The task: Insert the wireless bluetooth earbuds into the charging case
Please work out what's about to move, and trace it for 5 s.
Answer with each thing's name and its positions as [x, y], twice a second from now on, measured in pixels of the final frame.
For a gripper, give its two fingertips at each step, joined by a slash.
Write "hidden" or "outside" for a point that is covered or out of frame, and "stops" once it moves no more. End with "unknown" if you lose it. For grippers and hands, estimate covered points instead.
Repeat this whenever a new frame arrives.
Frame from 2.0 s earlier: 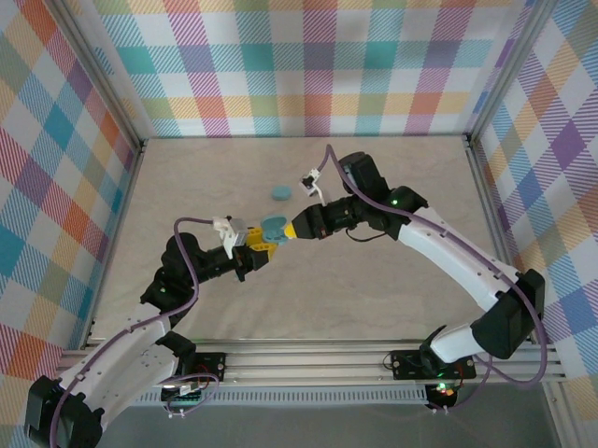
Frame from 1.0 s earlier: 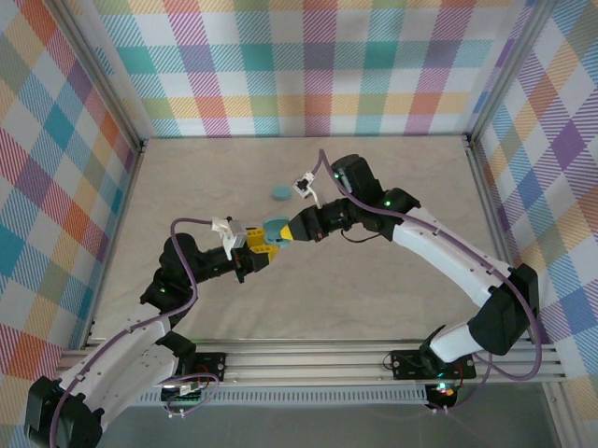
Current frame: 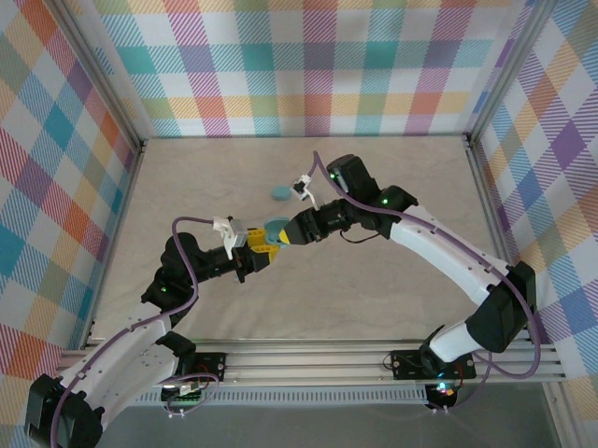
teal charging case: [278, 231] [277, 230] [274, 227] [268, 218] [257, 203] [249, 196] [243, 193] [241, 193] [239, 194] [240, 195] [248, 200]
teal earbud: [278, 237] [279, 236] [279, 232] [274, 222] [264, 208] [256, 199] [251, 196] [248, 197] [246, 198] [248, 199] [256, 205]
robot's left gripper: [272, 237]/[276, 245] [272, 236]/[276, 245] [270, 234]/[275, 242] [263, 223]/[269, 231] [252, 210]/[259, 215] [244, 204]/[253, 208] [240, 200]/[249, 205] [238, 202]/[247, 206] [236, 203]/[245, 207] [237, 203]/[246, 207] [245, 210]/[253, 216]
robot's right gripper: [282, 237]/[288, 233] [281, 235]/[289, 230] [287, 226]/[296, 219] [314, 214]/[326, 214] [272, 268]/[280, 268] [239, 278]/[249, 276] [234, 273]/[245, 270] [232, 276]/[243, 272] [234, 277]/[243, 274] [246, 279]/[251, 277] [286, 263]/[290, 261]

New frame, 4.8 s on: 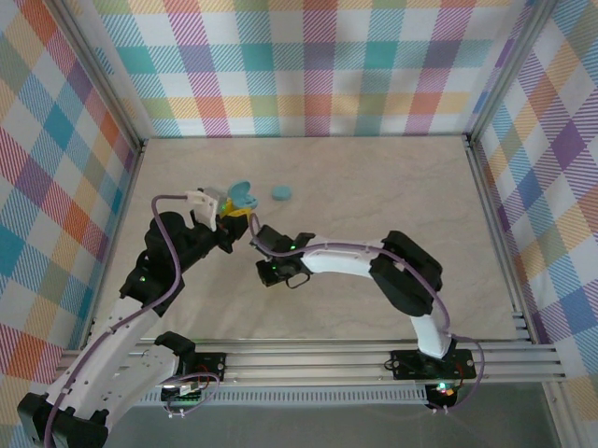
teal charging case: [242, 196] [256, 206] [271, 213] [280, 212] [290, 212] [295, 213] [295, 214] [295, 215] stops
teal earbud: [250, 201] [264, 211] [277, 218] [287, 217] [296, 218] [301, 219] hidden hidden hidden hidden hidden
teal earbud: hidden hidden hidden hidden hidden [299, 216] [293, 218] [290, 220] [289, 222] stops
robot's left gripper: [239, 205]/[248, 210] [253, 213]/[260, 220] [266, 219]/[271, 227] [277, 218]/[282, 226] [287, 218]/[291, 227] [290, 217]/[294, 226] [290, 216]/[294, 225] [290, 218]/[294, 227] stops
robot's right gripper: [266, 275]/[270, 273] [309, 244]/[314, 244] [336, 217]/[342, 217] [327, 210]/[333, 209] [311, 212]/[315, 211] [300, 213]/[303, 213] [295, 218]/[299, 217] [296, 218]/[300, 217] [294, 219]/[298, 218] [290, 225]/[300, 222] [291, 218]/[302, 215]

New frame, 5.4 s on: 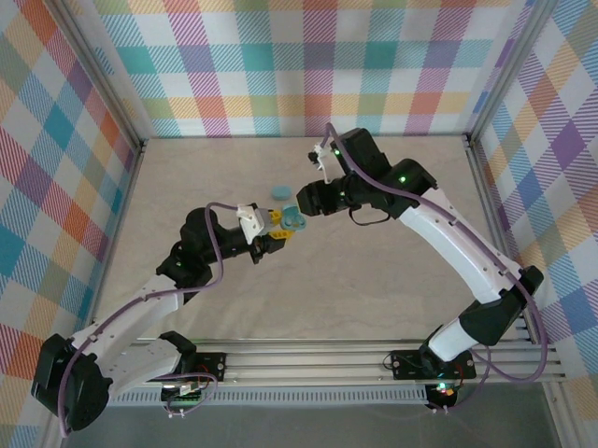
teal charging case: [292, 218] [291, 223] [289, 217] [289, 212] [290, 209] [290, 206] [290, 205] [302, 200] [329, 210] [343, 203] [354, 195]
robot's left gripper: [287, 220]/[292, 230] [284, 222]/[289, 232] [281, 217]/[287, 226] [281, 209]/[287, 217] [282, 205]/[288, 213] [284, 205]/[290, 213] [285, 205]/[291, 212] [274, 196]/[297, 220] [261, 193]/[291, 199] [281, 195]/[309, 197] [293, 199]/[319, 200]
robot's right gripper: [300, 202]/[314, 198] [293, 199]/[304, 197] [309, 207]/[322, 207] [300, 200]/[310, 207] [293, 199]/[299, 210] [292, 200]/[295, 209] [293, 201]/[295, 207] [309, 195]/[312, 200] [334, 204]/[338, 209] [346, 201]/[350, 205] [358, 190]/[363, 194]

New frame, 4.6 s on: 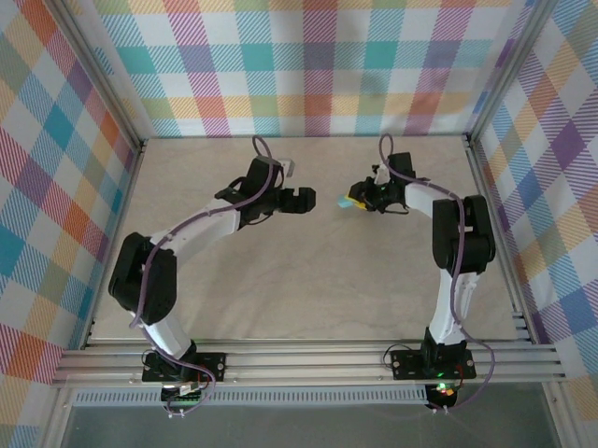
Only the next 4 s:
teal charging case: [346, 201] [356, 193] stops
robot's left gripper: [284, 196]/[311, 198] [293, 199]/[319, 200] [291, 200]/[318, 201] [267, 177]/[300, 183] [211, 186]/[246, 193] [179, 234]/[215, 234] [176, 237]/[211, 234] [191, 225]/[223, 224] [190, 220]/[221, 218]
robot's right gripper: [349, 196]/[354, 200] [359, 188]/[364, 193] [362, 191]/[373, 198] [374, 175]/[401, 183] [394, 213]/[426, 214] [400, 222]/[433, 222] [396, 219]/[428, 220] [397, 210]/[429, 211] [397, 211]/[429, 212]

